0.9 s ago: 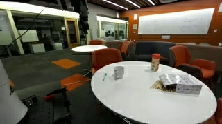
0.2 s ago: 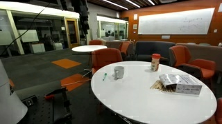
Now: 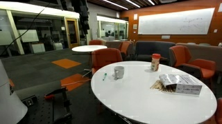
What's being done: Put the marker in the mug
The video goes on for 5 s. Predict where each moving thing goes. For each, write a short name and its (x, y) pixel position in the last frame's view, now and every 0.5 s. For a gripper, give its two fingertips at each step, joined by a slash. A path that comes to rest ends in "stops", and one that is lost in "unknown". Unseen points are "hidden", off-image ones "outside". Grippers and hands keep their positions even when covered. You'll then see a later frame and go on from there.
green and white marker: (104, 77) (104, 77) (104, 77) (104, 77) (104, 77) (104, 77) (104, 77) (107, 72) (111, 66) (114, 62) (116, 63)
gripper: (88, 30)/(87, 34) (99, 43)/(92, 43) (105, 59)/(95, 59) (110, 64)/(100, 65) (109, 67)/(100, 68) (108, 72)/(100, 72) (107, 75)/(104, 75) (106, 75)/(106, 75) (110, 67)/(110, 67) (116, 59)/(116, 59) (117, 59)/(117, 59)

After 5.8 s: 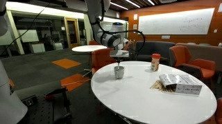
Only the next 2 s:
green and white marker: (119, 65) (119, 68) (119, 70) stops
gripper: (119, 62)/(119, 62) (120, 64)/(119, 64) (125, 62)/(118, 62) (126, 53)/(117, 53) (123, 56)/(116, 55)

